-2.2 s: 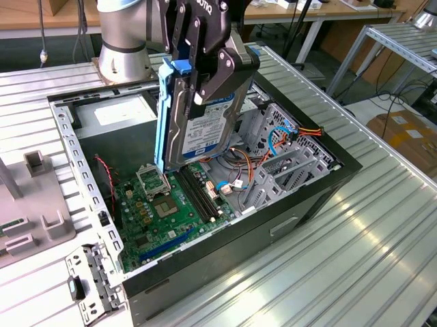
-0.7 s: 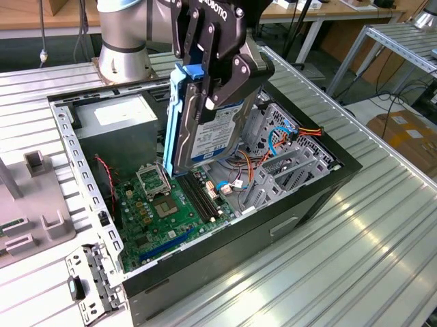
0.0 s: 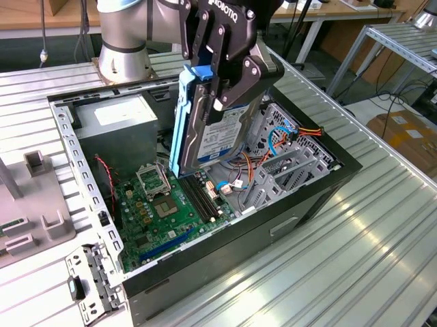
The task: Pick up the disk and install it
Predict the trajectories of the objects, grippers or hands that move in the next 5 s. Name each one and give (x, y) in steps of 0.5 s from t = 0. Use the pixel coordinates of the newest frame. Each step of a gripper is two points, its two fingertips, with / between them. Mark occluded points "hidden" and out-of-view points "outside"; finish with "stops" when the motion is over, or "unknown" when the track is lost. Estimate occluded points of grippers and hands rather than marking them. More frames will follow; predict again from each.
hard disk in blue caddy: (218, 119) (222, 119) (226, 118) (230, 118) (234, 118) (239, 118) (244, 117) (249, 117) (254, 117) (258, 117) (262, 117)
gripper: (199, 105)/(211, 121) (203, 105)/(215, 121) (207, 105)/(219, 120) (211, 105)/(223, 120) (215, 105)/(227, 120) (220, 104)/(233, 120) (227, 104)/(240, 119) (231, 104)/(244, 119) (235, 104)/(247, 119) (240, 104)/(253, 119) (244, 104)/(256, 118)

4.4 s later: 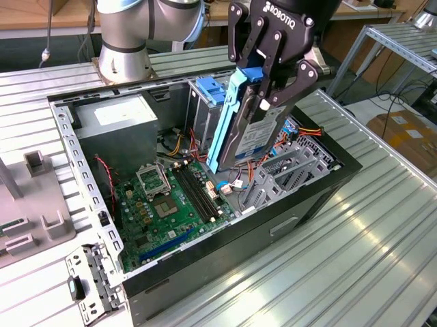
hard disk in blue caddy: (257, 117) (261, 117) (264, 116) (268, 116) (272, 115) (275, 114) (282, 115) (288, 116) (292, 117) (297, 117) (302, 117)
gripper: (239, 104)/(252, 119) (243, 104)/(255, 118) (247, 103)/(260, 118) (251, 103)/(263, 117) (255, 102)/(268, 117) (258, 102)/(271, 116) (263, 102)/(276, 116) (269, 104)/(282, 118) (275, 104)/(289, 118) (280, 104)/(293, 118) (287, 104)/(300, 117)

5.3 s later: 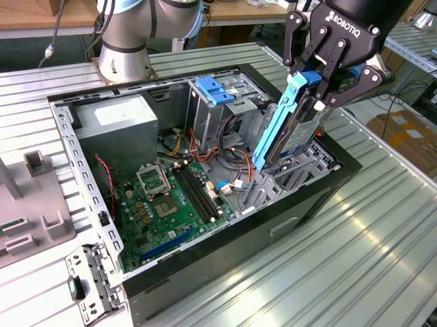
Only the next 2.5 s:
hard disk in blue caddy: (305, 117) (310, 115) (314, 115) (317, 114) (320, 112) (322, 110)
gripper: (289, 104)/(302, 117) (292, 103)/(306, 117) (297, 103)/(310, 116) (301, 103)/(315, 116) (306, 103)/(319, 116) (310, 101)/(324, 114)

